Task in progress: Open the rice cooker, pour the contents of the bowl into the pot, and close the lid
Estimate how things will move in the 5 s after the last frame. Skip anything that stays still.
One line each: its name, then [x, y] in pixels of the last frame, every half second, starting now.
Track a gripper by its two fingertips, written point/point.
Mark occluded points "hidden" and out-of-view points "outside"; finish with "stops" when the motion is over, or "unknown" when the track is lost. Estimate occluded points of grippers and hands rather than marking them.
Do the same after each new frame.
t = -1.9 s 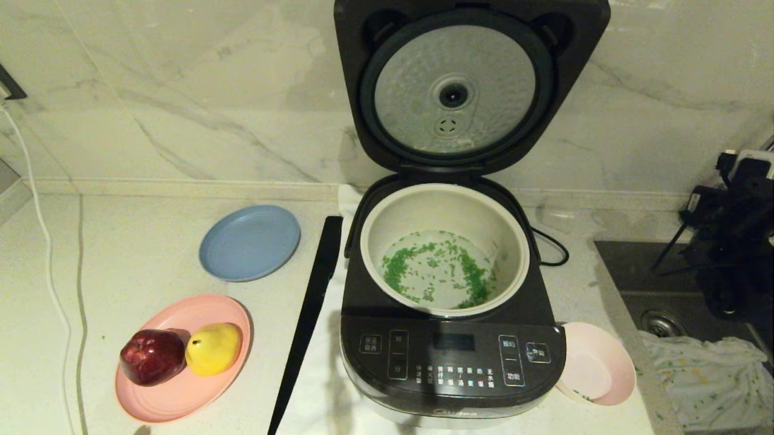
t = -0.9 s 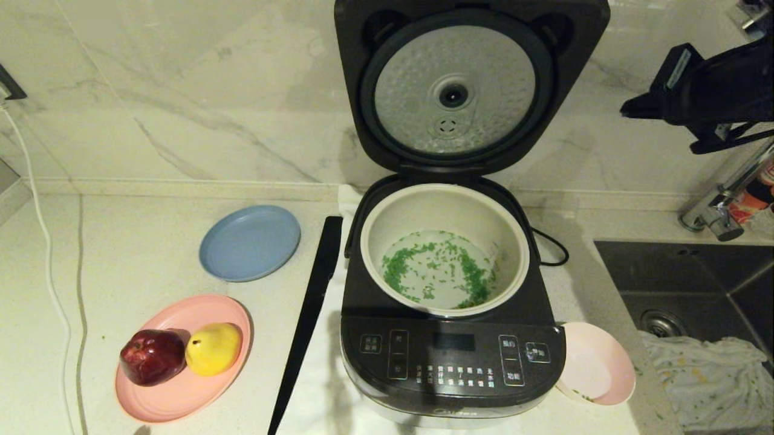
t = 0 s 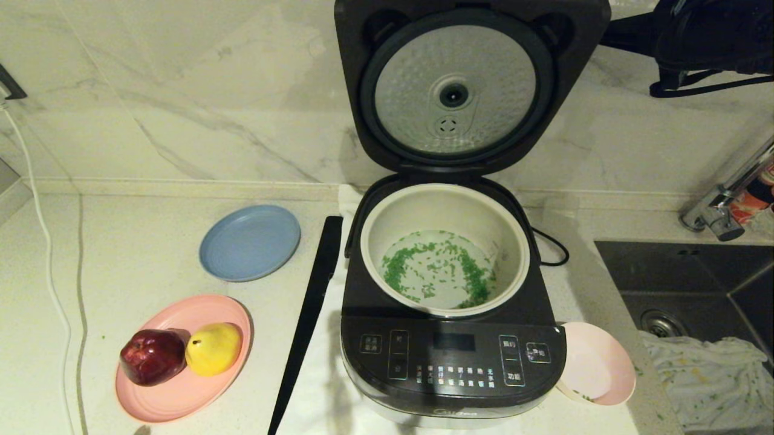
black rice cooker lid: [462, 77] [462, 77] [462, 77] [462, 77] [462, 77] [462, 82] [461, 146] [460, 200] [461, 128] [463, 82] [464, 83]
robot's right gripper: [594, 25]/[594, 26] [587, 31]/[588, 32] [571, 24]/[571, 25] [553, 39]/[554, 40] [543, 43]/[544, 44] [546, 49]/[546, 50] [555, 83]/[555, 84] [537, 193]/[537, 193] [543, 304]/[543, 304] [534, 313]/[534, 313] [571, 253]/[571, 253]

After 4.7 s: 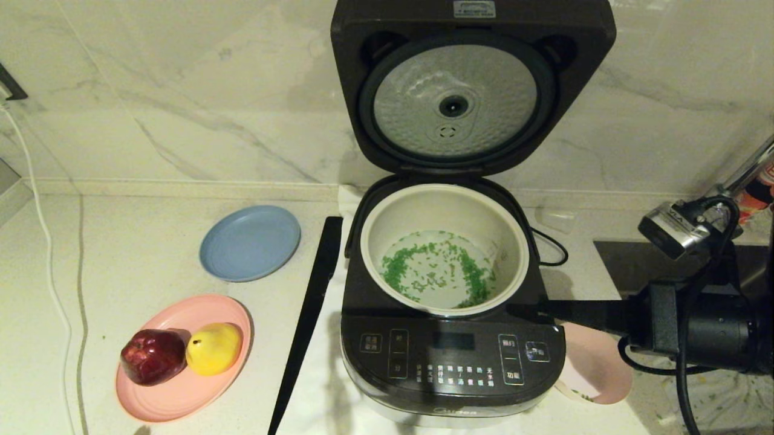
black rice cooker lid: [464, 83] [464, 83] [464, 83] [464, 83] [464, 83] [464, 83] [465, 91] [466, 100] [466, 117] [457, 185] [449, 244]
robot's right gripper: [537, 301]/[537, 301] [591, 206]/[591, 206] [587, 112]/[587, 113] [558, 90]/[558, 91] [543, 85]/[543, 86] [537, 82]/[537, 83] [535, 79]/[535, 80] [530, 75]/[530, 76] [530, 93]/[530, 94] [508, 194]/[508, 195] [501, 261]/[501, 261]

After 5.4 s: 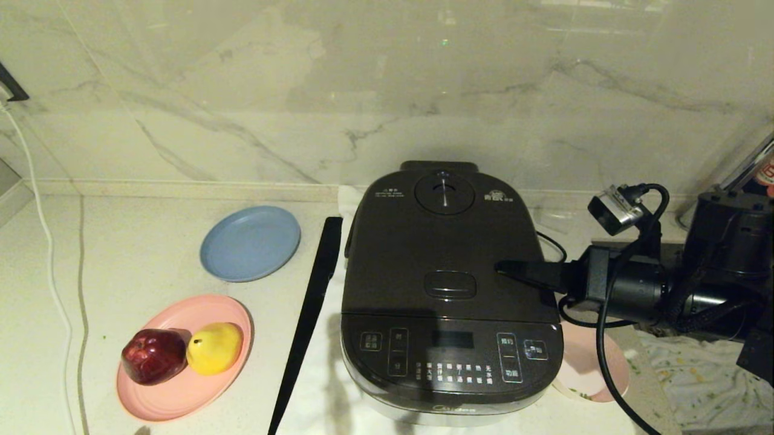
robot's right gripper: [497, 280]/[497, 281] [523, 248]/[523, 248] [613, 207]/[613, 208] [641, 294]/[642, 294] [608, 333]/[609, 333] [578, 326]/[579, 326] [538, 322]/[539, 322] [522, 329]/[523, 330] [522, 335]/[523, 335] [536, 338]/[537, 338] [534, 349]/[535, 349]

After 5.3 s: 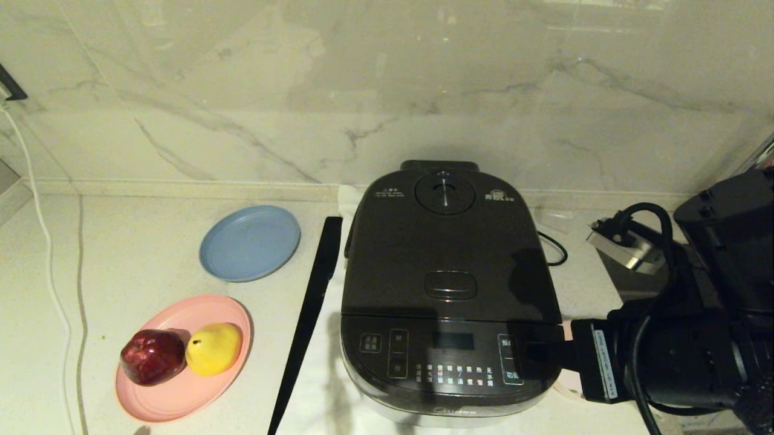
robot's right gripper: [526, 347]/[527, 347] [533, 337]/[534, 337] [534, 339]/[535, 339] [534, 338]/[535, 338] [535, 336]/[536, 336] [562, 276]/[563, 276] [613, 234]/[614, 235] [663, 237]/[664, 237] outside outside outside

